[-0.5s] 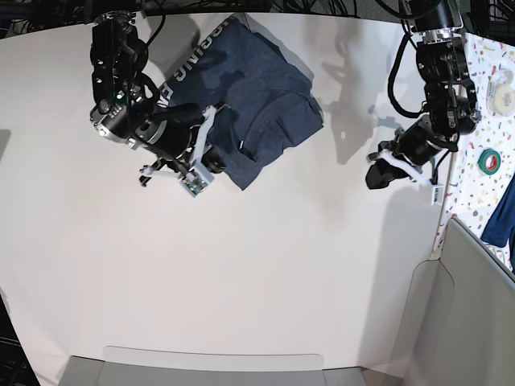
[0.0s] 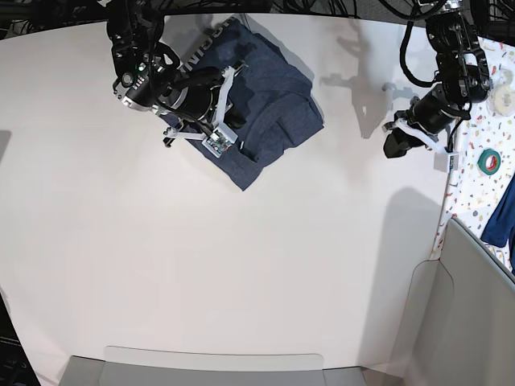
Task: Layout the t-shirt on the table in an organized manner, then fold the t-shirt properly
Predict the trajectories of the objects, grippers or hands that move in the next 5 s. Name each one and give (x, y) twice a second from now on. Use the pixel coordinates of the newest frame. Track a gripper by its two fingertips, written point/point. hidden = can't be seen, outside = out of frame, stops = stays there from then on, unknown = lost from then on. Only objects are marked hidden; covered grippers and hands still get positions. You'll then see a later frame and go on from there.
navy folded t-shirt: (240, 101) (189, 111) (139, 120) (88, 125) (39, 110) (10, 105) (13, 113) stops
robot's left gripper: (383, 155)/(383, 155) (383, 145)/(383, 145) (383, 142)/(383, 142) (380, 141)/(380, 141) (377, 139)/(377, 139) (377, 139)/(377, 139) (377, 142)/(377, 142) (376, 160)/(376, 160) (393, 188)/(393, 188) (434, 168)/(434, 168) (428, 108)/(428, 108)
robot's right gripper: (237, 116)/(237, 116) (237, 111)/(237, 111) (136, 129)/(136, 129) (63, 125)/(63, 125) (12, 100)/(12, 100) (7, 106)/(7, 106) (10, 126)/(10, 126) outside (51, 216)/(51, 216) (97, 209)/(97, 209) (133, 127)/(133, 127)

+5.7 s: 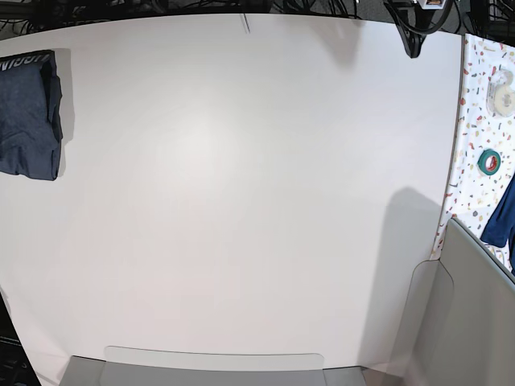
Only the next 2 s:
robot's left gripper: (412, 45)/(412, 45) outside outside outside outside
robot's right gripper: (161, 7)/(161, 7) outside outside outside outside

